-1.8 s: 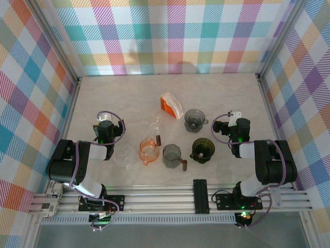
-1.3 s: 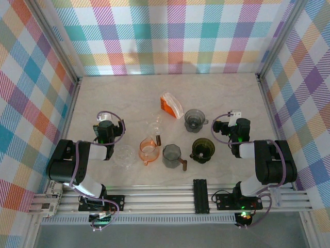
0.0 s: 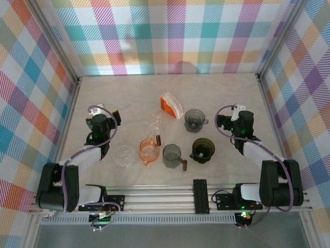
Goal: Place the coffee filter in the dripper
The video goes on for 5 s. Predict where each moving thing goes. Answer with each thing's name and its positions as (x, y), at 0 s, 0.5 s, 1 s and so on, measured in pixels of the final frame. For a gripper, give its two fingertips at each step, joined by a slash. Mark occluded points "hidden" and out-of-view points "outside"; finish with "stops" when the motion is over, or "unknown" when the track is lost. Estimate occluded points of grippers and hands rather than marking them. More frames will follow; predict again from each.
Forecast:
dark green dripper: (203, 150) (203, 150) (203, 150) (203, 150) (203, 150) (203, 150) (202, 150) (200, 148) (194, 142) (172, 149) (168, 154)
grey faceted server with wooden handle: (173, 157) (173, 157) (173, 157) (173, 157) (171, 161) (169, 163) stops
robot's left gripper: (95, 117)/(113, 112) (88, 115)/(100, 100) (109, 125)/(121, 113) (116, 139)/(129, 130) (120, 141)/(132, 132) (127, 145)/(141, 138) (126, 145)/(141, 138) (125, 145)/(140, 138) (125, 143)/(140, 136) (123, 144)/(138, 137) (122, 145)/(137, 137)
robot's right gripper: (219, 115)/(236, 116) (231, 111)/(245, 122) (187, 128)/(202, 127) (167, 150)/(179, 144) (162, 159)/(172, 152) (181, 140)/(194, 138) (207, 145)/(215, 148) (209, 148)/(210, 148) (205, 136)/(206, 136) (179, 144)/(179, 144) (175, 148)/(175, 148)

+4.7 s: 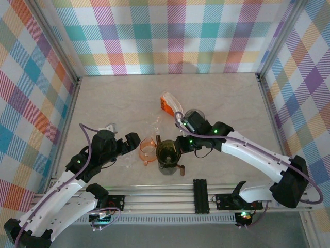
robot's left gripper: (123, 145)/(138, 137) (122, 145)/(137, 137) (122, 145)/(137, 137) (122, 144)/(137, 137) (123, 143)/(139, 136) (125, 141)/(141, 135) stops
robot's right gripper: (176, 147)/(177, 147) (174, 149)/(175, 149) (168, 149)/(178, 147) (168, 120)/(186, 116) (164, 105)/(180, 99) (161, 103)/(175, 96) (162, 104)/(176, 98) (168, 101)/(181, 98) (171, 99)/(186, 96) (168, 92)/(179, 91) (168, 99)/(172, 98)

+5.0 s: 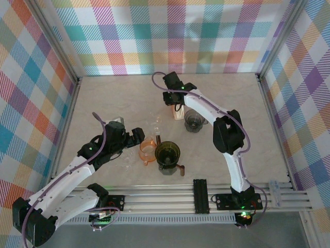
white paper coffee filter: hidden hidden hidden hidden (177, 102) (178, 107) (180, 127) (178, 141) (174, 146) (170, 151) (167, 151)
robot's left gripper: (124, 139)/(141, 133) (124, 140)/(140, 134) (123, 140)/(140, 134) (123, 140)/(140, 134) (124, 140)/(140, 134) (123, 140)/(140, 134) (124, 142)/(141, 136) (127, 142)/(143, 137) (128, 142)/(144, 138) stops
robot's right gripper: (168, 99)/(172, 99) (169, 99)/(173, 98) (171, 100)/(173, 99) (172, 99)/(173, 99) (172, 97)/(173, 97) (176, 100)/(177, 100) (184, 125)/(184, 124) (174, 139)/(175, 139) (164, 146)/(164, 146) (162, 150)/(163, 149) (158, 151)/(168, 143)

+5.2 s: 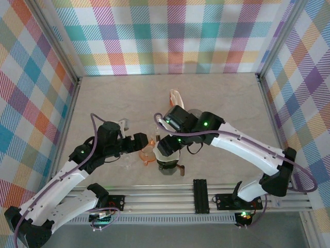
robot's left gripper: (135, 143)/(147, 139) (148, 146)/(154, 145) (150, 146)/(154, 146) (151, 146)/(154, 146) (151, 147)/(155, 147) (149, 147)/(158, 146) (151, 147)/(158, 147) stops
robot's right gripper: (162, 149)/(173, 140) (176, 145)/(180, 143) (176, 145)/(177, 145) (168, 150)/(181, 142) (167, 154)/(180, 147) (167, 156)/(180, 149) (167, 156)/(180, 148) (167, 155)/(180, 148) (168, 157)/(181, 150) (168, 155)/(182, 148) (168, 148)/(183, 140)

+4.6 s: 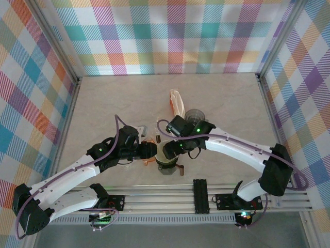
orange glass pitcher: (149, 151) (149, 151) (149, 151) (149, 151) (148, 151) (146, 148) (147, 147) (147, 145) (143, 144) (139, 141) (133, 138)
robot's left gripper: (152, 150)/(157, 150) (151, 150)/(158, 149) (145, 146)/(155, 146) (137, 142)/(146, 141) (137, 144)/(143, 144) (137, 143)/(141, 143) (138, 143)/(139, 143) (137, 141)/(138, 141) (131, 140)/(131, 140) (128, 139)/(129, 139) (124, 136)/(125, 136)
robot's right gripper: (168, 153)/(182, 146) (168, 147)/(183, 140) (171, 142)/(186, 135) (175, 141)/(191, 134) (178, 143)/(194, 137) (185, 143)/(201, 137) (194, 147)/(213, 142) (191, 159)/(207, 154) (183, 168)/(193, 162) (176, 173)/(186, 166) (171, 172)/(179, 165)

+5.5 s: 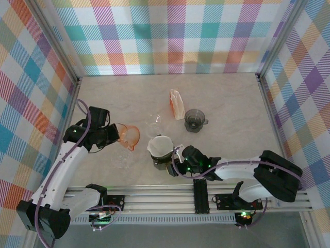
dark green dripper: (161, 150) (151, 139) (141, 131) (132, 122) (128, 116) stops
grey faceted server with wooden handle: (162, 160) (153, 150) (144, 142) (136, 133) (132, 127) stops
white paper coffee filter: (160, 146) (151, 135) (140, 127) (131, 117) (128, 111) stops
orange glass pitcher: (128, 136) (122, 140) (115, 142) (112, 143) (113, 144) (117, 145) (133, 148) (160, 152) (166, 156) stops
robot's left gripper: (115, 136)/(115, 136) (108, 140)/(109, 140) (101, 145)/(102, 144) (98, 145)/(98, 144) (99, 146)/(100, 146) (101, 146)/(102, 146) (119, 147)/(119, 147) (152, 147)/(152, 147) (158, 150)/(158, 150) (155, 149)/(161, 150) (141, 144)/(149, 143)
robot's right gripper: (167, 167)/(175, 162) (157, 159)/(163, 154) (146, 149)/(153, 145) (138, 139)/(145, 136) (133, 132)/(140, 129) (135, 140)/(144, 136) (162, 147)/(173, 142) (189, 147)/(202, 144) (193, 151)/(207, 148) stops

